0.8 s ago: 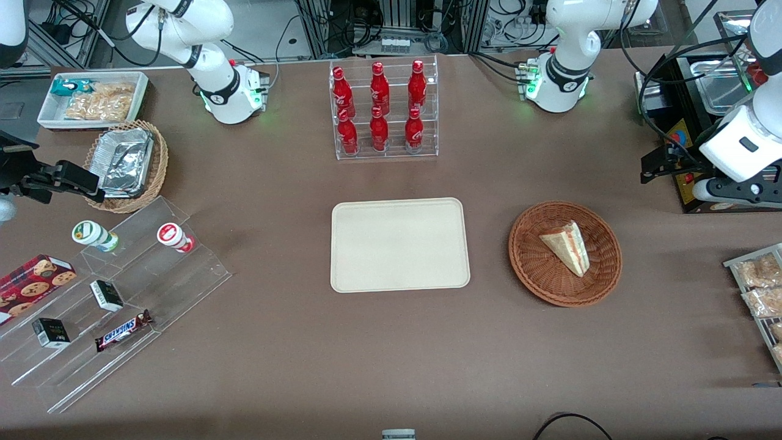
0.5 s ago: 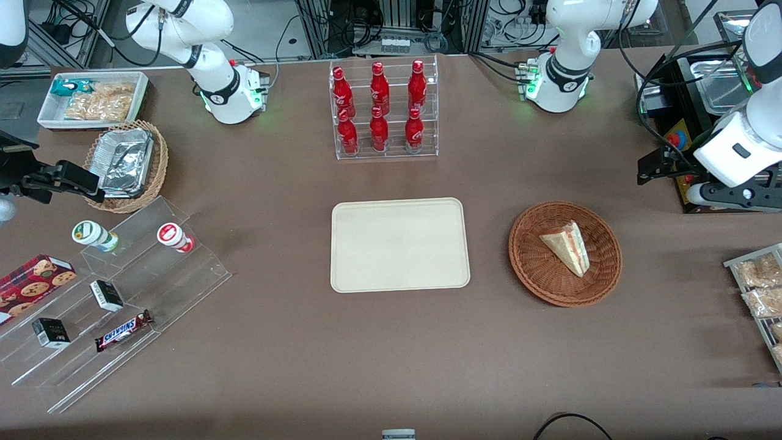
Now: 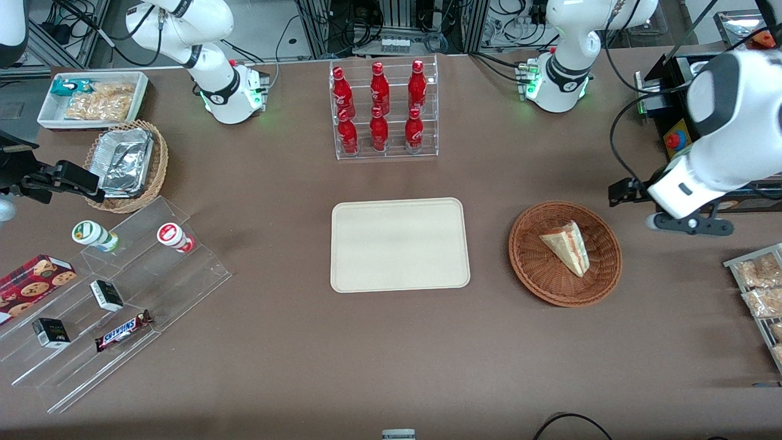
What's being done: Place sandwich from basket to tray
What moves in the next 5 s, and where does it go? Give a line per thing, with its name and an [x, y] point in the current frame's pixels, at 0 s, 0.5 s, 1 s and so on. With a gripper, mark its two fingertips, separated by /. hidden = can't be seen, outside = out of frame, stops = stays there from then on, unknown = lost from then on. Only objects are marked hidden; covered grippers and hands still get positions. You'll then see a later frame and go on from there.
wrapped triangular sandwich: [567, 247] [567, 247] [567, 247] [567, 247] [567, 247] [567, 247] [567, 247] [567, 249] [536, 246] [481, 240] [427, 234]
gripper: [612, 203]/[654, 208] [583, 219]/[618, 215] [578, 228]/[602, 204] [572, 240]/[590, 214] [557, 242]/[579, 219] [554, 241]/[578, 220] [555, 242]/[574, 226] [562, 236]/[567, 232] [541, 236]/[546, 234] [468, 236]/[473, 236] [414, 216]/[418, 216]

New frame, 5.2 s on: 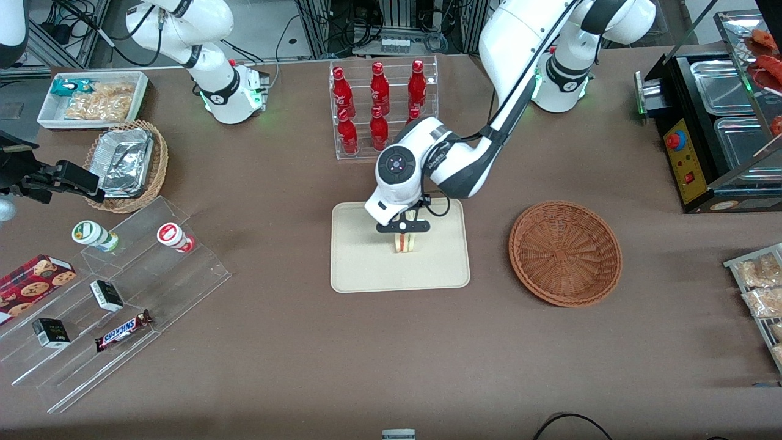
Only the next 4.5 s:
gripper: [404, 209]/[409, 209] [402, 210]/[407, 210] [404, 221]/[408, 220] [398, 223]/[412, 221] [393, 225]/[428, 218] [451, 211]/[488, 198] [521, 224]/[558, 207] [573, 200]/[613, 185] [590, 177]/[632, 169] [626, 148]/[671, 147]

